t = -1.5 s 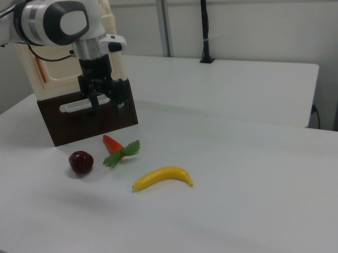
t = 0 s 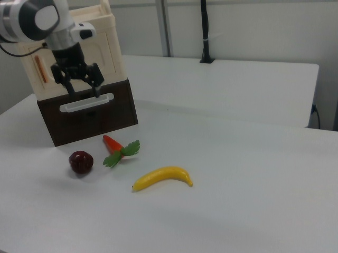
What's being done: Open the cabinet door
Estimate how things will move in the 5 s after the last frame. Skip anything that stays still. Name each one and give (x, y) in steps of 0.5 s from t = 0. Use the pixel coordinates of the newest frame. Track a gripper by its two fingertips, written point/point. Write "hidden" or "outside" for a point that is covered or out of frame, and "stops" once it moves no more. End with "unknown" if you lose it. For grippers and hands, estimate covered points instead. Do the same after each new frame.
cream cabinet door with orange handle: (75, 61) (75, 61) (75, 61) (75, 61) (75, 61) (75, 61) (75, 61) (75, 62) (76, 63) (78, 65) (80, 67)
gripper: (98, 96)/(74, 95) (72, 72)/(46, 75) (52, 64)/(26, 67) (50, 64)/(27, 69) (48, 69)/(39, 71) (44, 69)/(37, 71) (43, 69)/(39, 70) (42, 70)/(39, 71) (43, 73)/(40, 74) (58, 82)/(46, 83) (71, 62)/(46, 63)

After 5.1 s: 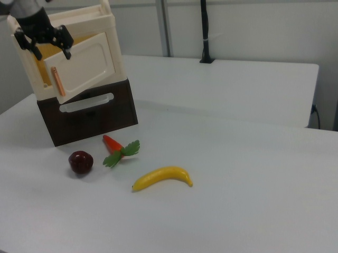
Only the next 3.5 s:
cream cabinet door with orange handle: (80, 67) (81, 67) (83, 68) (84, 68) (96, 68) (108, 68) (118, 68) (121, 66)
gripper: (69, 58)/(42, 59) (57, 49)/(29, 50) (40, 59)/(15, 56) (50, 75)/(26, 72) (73, 83)/(51, 79) (95, 97)/(74, 93) (113, 111)/(93, 107) (111, 115)/(91, 111)

